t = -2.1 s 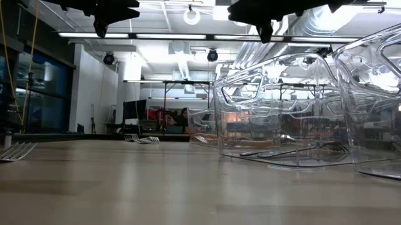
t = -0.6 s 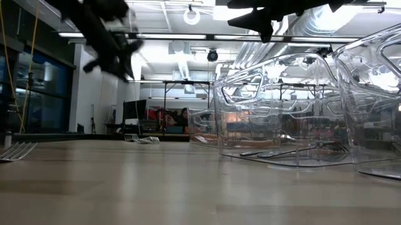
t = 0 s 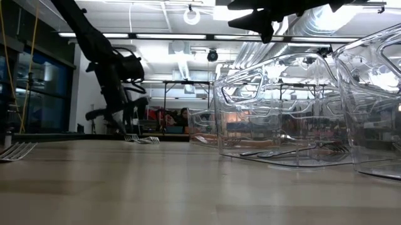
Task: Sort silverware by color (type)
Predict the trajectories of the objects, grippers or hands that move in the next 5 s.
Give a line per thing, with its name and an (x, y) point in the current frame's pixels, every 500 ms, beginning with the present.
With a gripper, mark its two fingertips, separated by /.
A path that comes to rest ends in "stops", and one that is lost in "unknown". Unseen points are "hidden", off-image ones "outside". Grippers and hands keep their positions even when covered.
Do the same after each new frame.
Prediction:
silver metal fork: (132, 138) (132, 138) (131, 139) (119, 139) (107, 122) (120, 82) (130, 1) hidden hidden hidden (180, 2)
robot's left gripper: (126, 134)/(132, 132) (133, 137)/(137, 136) (133, 141)/(136, 140) (120, 145)/(120, 145) (91, 130)/(91, 130) (118, 95)/(118, 95) outside outside outside outside outside
robot's right gripper: (229, 9)/(229, 24) (229, 14)/(230, 28) (230, 17)/(231, 30) (230, 17)/(231, 30) (230, 17)/(231, 31) (229, 16)/(230, 29) (226, 0)/(226, 16) outside/(226, 5) outside/(226, 5) outside/(226, 5) (197, 0)/(199, 17)

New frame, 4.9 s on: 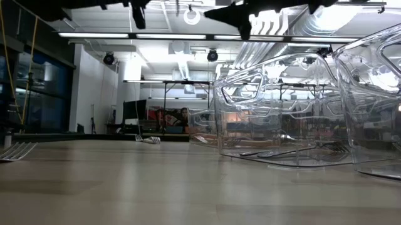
silver metal fork: (177, 2) (190, 5) (194, 6) (220, 10) (246, 14) (256, 14) (256, 13) (256, 13) stops
robot's right gripper: outside/(206, 13) outside/(180, 11) outside/(180, 4) (192, 16)/(192, 16) (237, 20)/(237, 20) (246, 12)/(246, 12) (246, 9)/(246, 9) (246, 8)/(246, 8) stops

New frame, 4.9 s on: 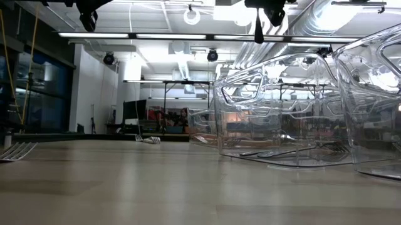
silver metal fork: (258, 11) (263, 9) (287, 15) (297, 52) (307, 88) (309, 117) (304, 127) (300, 126) (302, 140) (304, 151) (304, 151)
robot's left gripper: outside outside outside outside outside outside (121, 3)/outside stops
robot's right gripper: (247, 5)/(247, 5) outside outside (284, 35)/(284, 35) (306, 88)/(306, 88) (307, 121)/(307, 121) (301, 135)/(301, 135) (295, 134)/(295, 134) (296, 134)/(293, 134) (301, 133)/(282, 137) (320, 125)/(299, 132)

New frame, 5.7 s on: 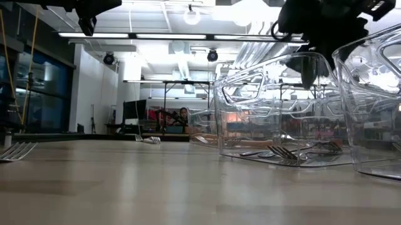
robot's left gripper: (121, 3)/outside outside outside outside outside outside (147, 46)/(150, 39) (148, 94)/(153, 91) (143, 128)/(148, 127) (146, 134)/(146, 134) (146, 138)/(146, 138)
robot's right gripper: (323, 77)/(309, 88) (231, 19)/(230, 32) outside outside outside outside outside outside/(218, 4) outside/(219, 13) outside/(219, 14) (218, 2)/(220, 16)

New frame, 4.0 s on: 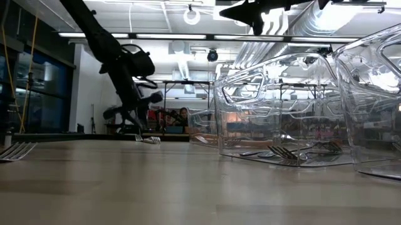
white-handled fork: (143, 140) (145, 140) (146, 140) (137, 140) (127, 140) (122, 141) stops
robot's left gripper: (143, 128)/(148, 127) (146, 134)/(146, 134) (146, 138)/(146, 138) (142, 142)/(142, 142) (121, 137)/(121, 137) (119, 114)/(119, 114) (121, 108)/(123, 108) (117, 108)/(126, 106) (119, 108)/(130, 105) (114, 131)/(125, 129) (117, 143)/(128, 142)

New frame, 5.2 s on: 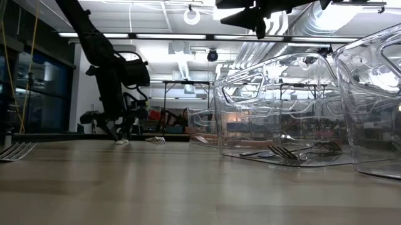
white-handled fork: (122, 141) (119, 141) (110, 140) (112, 140) (114, 140) (114, 140) (114, 140) (114, 140) (114, 140) (116, 134) (124, 134)
robot's left gripper: (115, 144)/(126, 144) (115, 146)/(116, 146) (115, 142)/(115, 142) (121, 101)/(122, 101) (119, 102)/(120, 102) (108, 131)/(117, 130) (107, 135)/(119, 133) (107, 136)/(119, 135) (106, 139)/(118, 139) (110, 140)/(115, 140) (113, 141)/(113, 141)

